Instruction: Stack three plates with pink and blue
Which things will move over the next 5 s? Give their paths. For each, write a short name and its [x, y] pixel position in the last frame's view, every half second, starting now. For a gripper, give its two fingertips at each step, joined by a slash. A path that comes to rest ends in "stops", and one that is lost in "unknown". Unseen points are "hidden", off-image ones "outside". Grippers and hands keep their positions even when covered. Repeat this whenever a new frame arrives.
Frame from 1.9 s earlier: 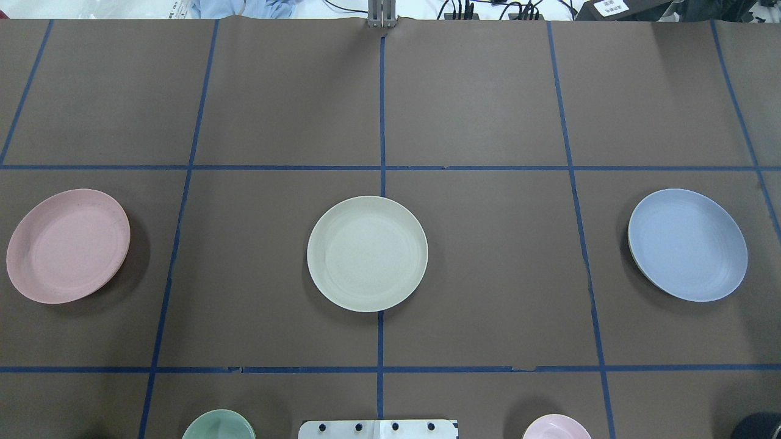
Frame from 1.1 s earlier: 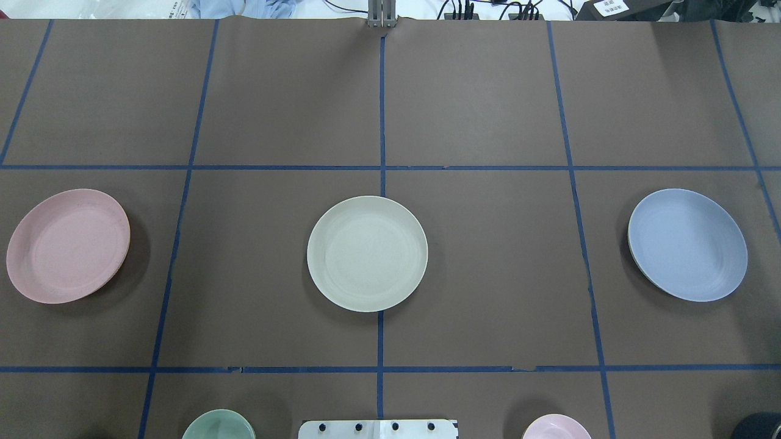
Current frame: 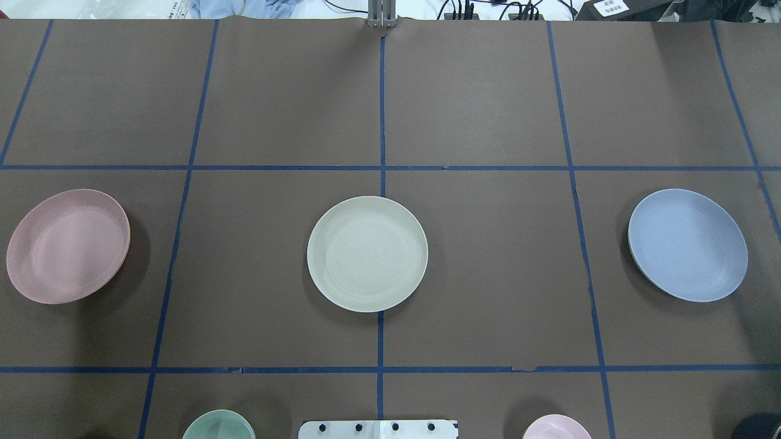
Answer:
pink plate: [68, 246] [68, 246] [68, 246] [71, 248] [87, 260] [142, 215] [292, 209] [355, 232] [366, 252] stops
robot's left gripper: outside outside/[4, 209] [0, 224]/[36, 234] [24, 234]/[48, 242] [45, 239]/[48, 240] [84, 197]/[86, 197] [232, 194]/[234, 194] [304, 223]/[307, 222] [287, 222]/[312, 222] [154, 163]/[192, 181] [91, 144]/[129, 167]
robot's right gripper: outside [778, 174]/outside [776, 175]/outside [776, 177]/outside [777, 177]/outside [777, 177]/outside [777, 177]/outside [777, 177]/outside [776, 179]/outside [738, 204]/[780, 196] [717, 239]/[753, 233]

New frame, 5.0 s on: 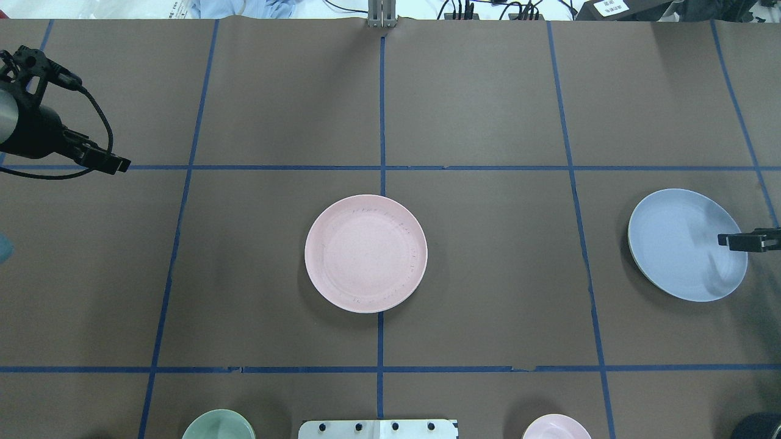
blue plate: [687, 245] [683, 242] [652, 221] [575, 177] [446, 188] [397, 209] [383, 229] [368, 249] stops
robot's left gripper: [91, 144]/[129, 167] [89, 143]/[127, 166] [87, 144]/[126, 166] [84, 143]/[123, 166] [82, 144]/[121, 166] [82, 144]/[121, 166] [82, 145]/[121, 166] [71, 140]/[111, 161] outside/[45, 159] outside outside
robot's right gripper: [717, 239]/[753, 233] [728, 245]/[736, 243] [708, 219]/[710, 218] [637, 166]/[639, 166] [498, 183]/[500, 184] [429, 226]/[431, 226] [419, 245]/[429, 246] [427, 210]/[472, 212] [572, 130]/[620, 117] [759, 152]/outside outside

